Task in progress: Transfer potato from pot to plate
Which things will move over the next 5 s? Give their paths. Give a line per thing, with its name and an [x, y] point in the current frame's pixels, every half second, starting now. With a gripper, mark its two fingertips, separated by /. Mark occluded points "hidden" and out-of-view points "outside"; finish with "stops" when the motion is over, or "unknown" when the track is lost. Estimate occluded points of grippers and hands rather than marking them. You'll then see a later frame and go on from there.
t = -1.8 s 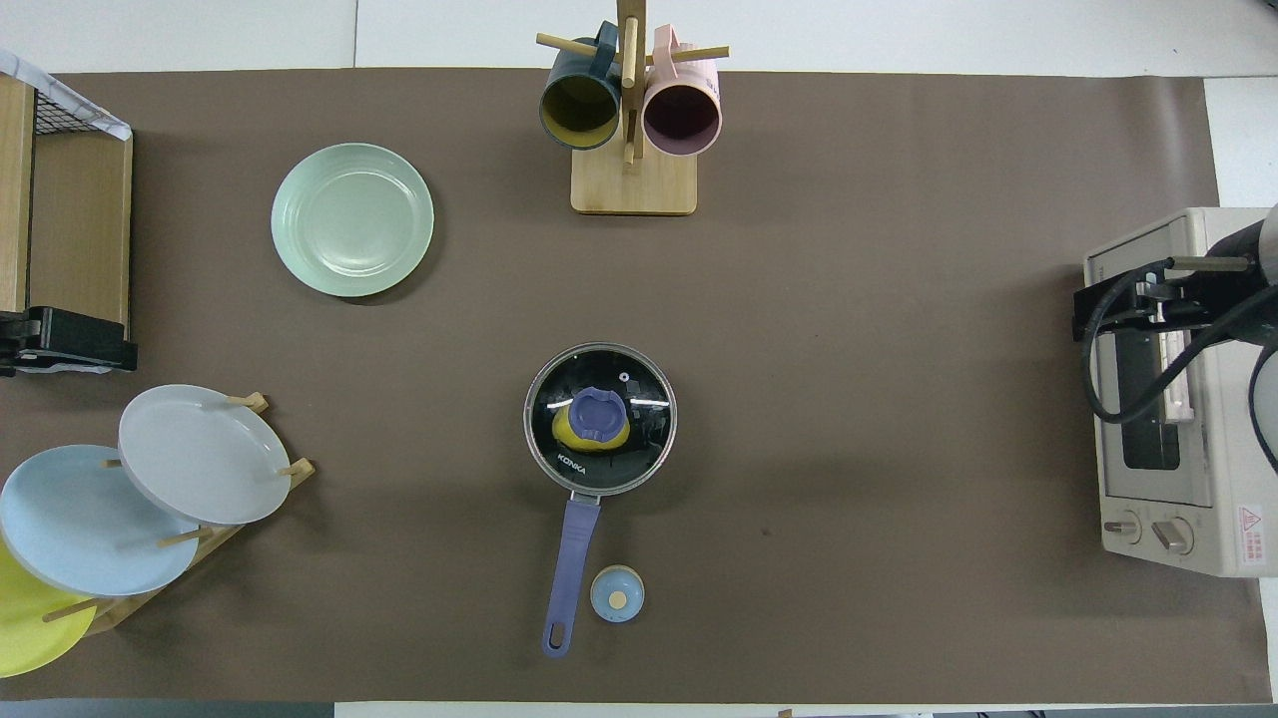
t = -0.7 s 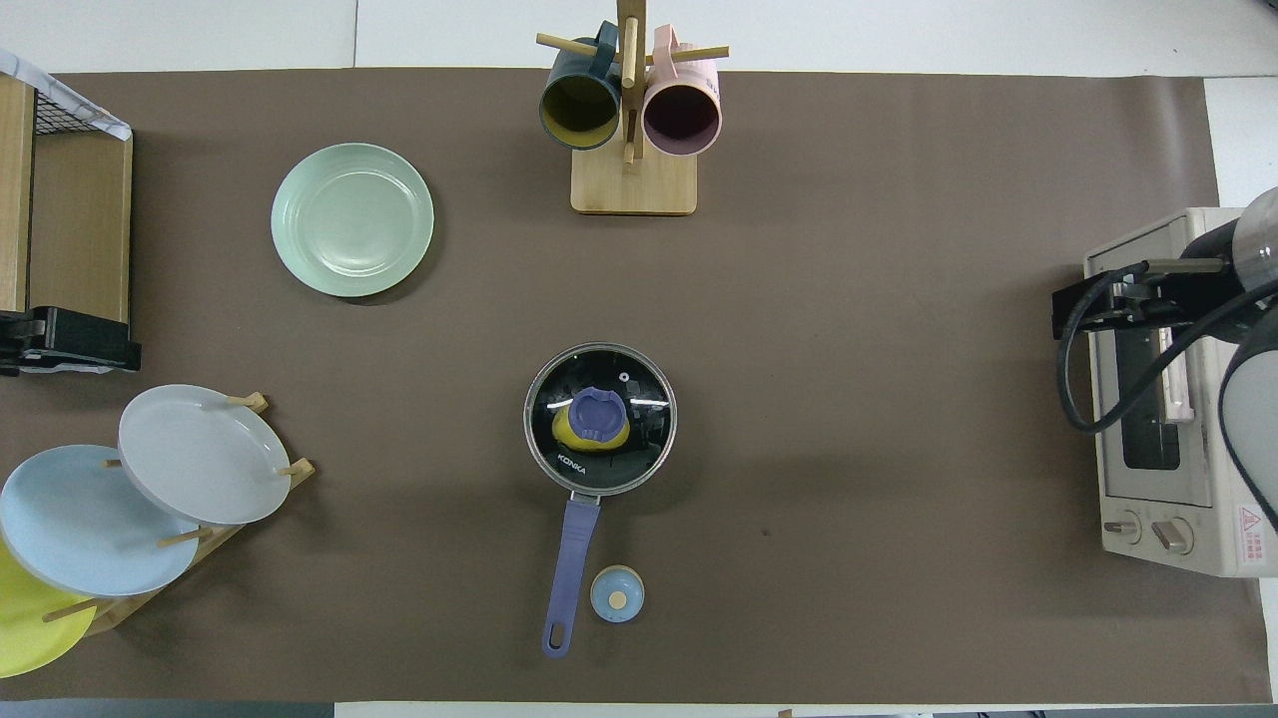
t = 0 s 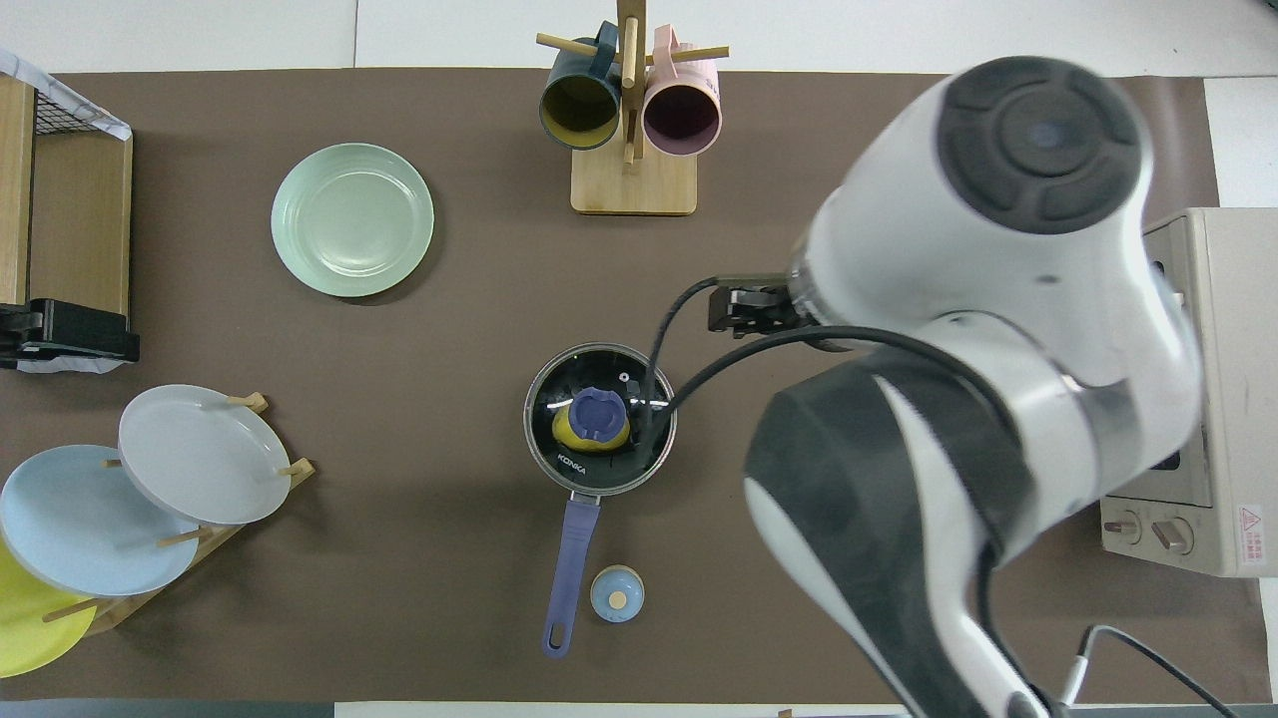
glass lid with blue knob: [599, 417] [599, 417] [599, 417] [599, 417] [599, 417] [599, 417] [599, 413] [642, 380] [743, 321] [898, 302] [957, 328]
robot's left gripper: [124, 344]/[8, 352] [121, 315]/[5, 330] [132, 319]/[19, 335] [134, 321]/[22, 337] [164, 326]/[55, 339] [176, 332]/[69, 345] [179, 334]/[72, 346] [179, 333]/[72, 346] [248, 333]/[143, 347] [505, 335]/[415, 366] [608, 341]/[535, 375]
robot's right gripper: [848, 330]/[745, 326] [654, 362]/[557, 356] [617, 385]/[534, 384] [626, 395]/[546, 395] [634, 407]/[560, 407] [628, 409]/[565, 409] [624, 408]/[570, 408] [647, 376]/[590, 378] [780, 301]/[720, 309] [965, 268]/[907, 279] [987, 310]/[936, 322]

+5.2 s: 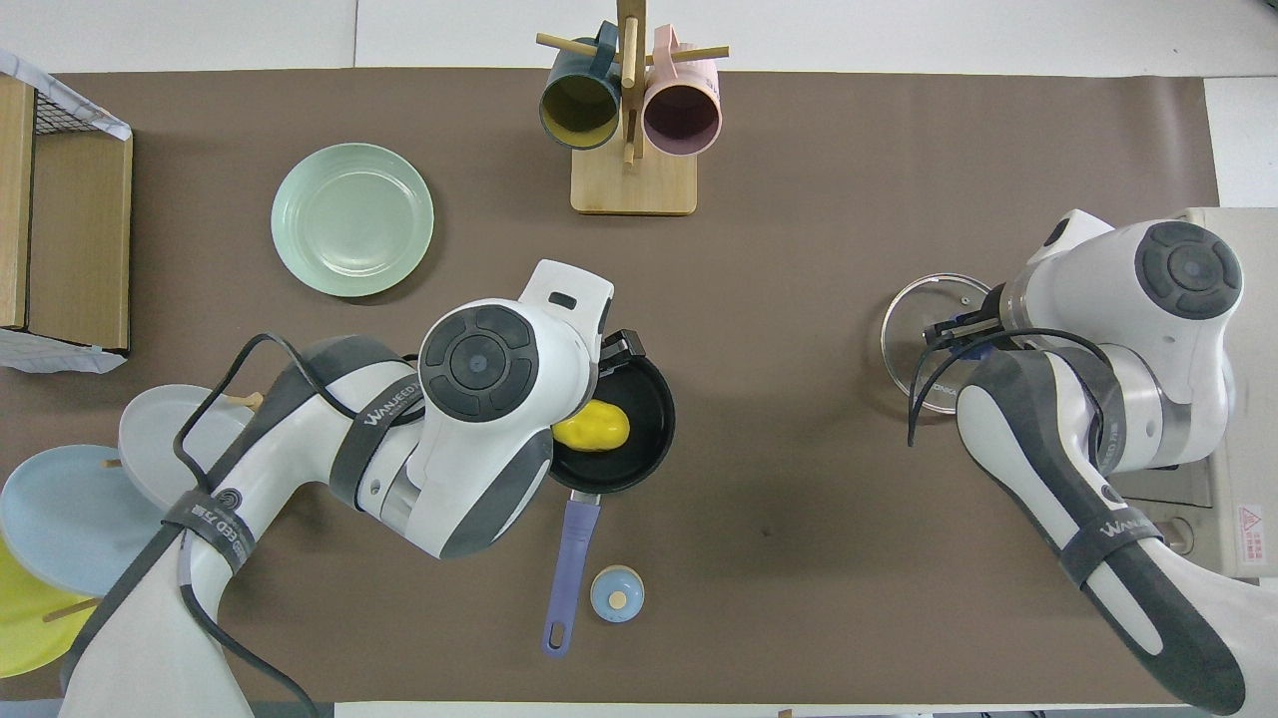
yellow potato: [589, 425] [589, 425] [589, 425] hidden hidden hidden [541, 357] [335, 270] [316, 230] [331, 216] [348, 212]
robot's left gripper: [614, 353]/[543, 386] [621, 379]/[556, 418] [629, 394]/[565, 431] [636, 408]/[573, 444] [629, 414]/[589, 438] [626, 410]/[588, 432] [558, 339]/[510, 365] [355, 254]/[302, 274] [324, 217]/[278, 229] [349, 205]/[306, 212] [360, 211]/[310, 218]
robot's right gripper: [986, 326]/[936, 337] [991, 338]/[942, 348] [1015, 326]/[942, 342] [1151, 282]/[1050, 299] [1216, 329]/[1104, 342] [1221, 328]/[1110, 333] [1247, 327]/[1134, 328] stops

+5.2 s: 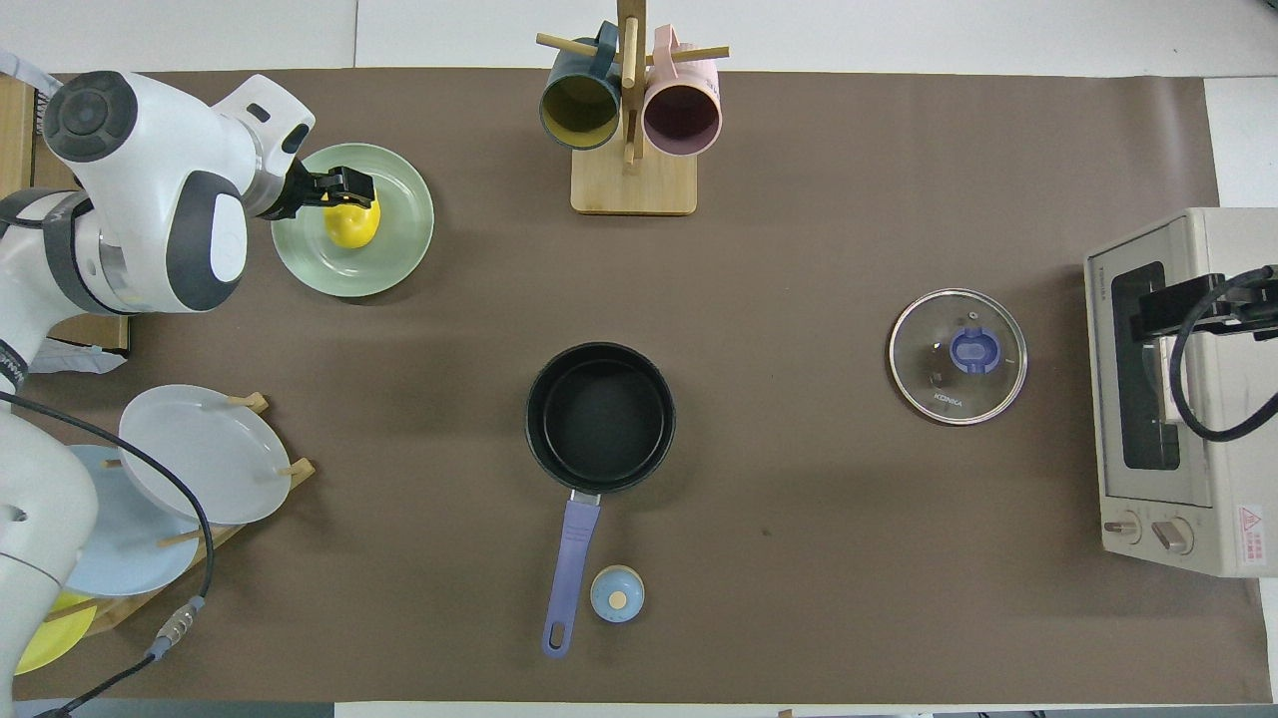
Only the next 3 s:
robot's left gripper: [359, 195]/[289, 205] [238, 199]/[146, 214] [160, 312]/[47, 326] [175, 351]/[67, 354] [141, 349]/[28, 355] [151, 346]/[38, 350] [144, 335]/[29, 339]

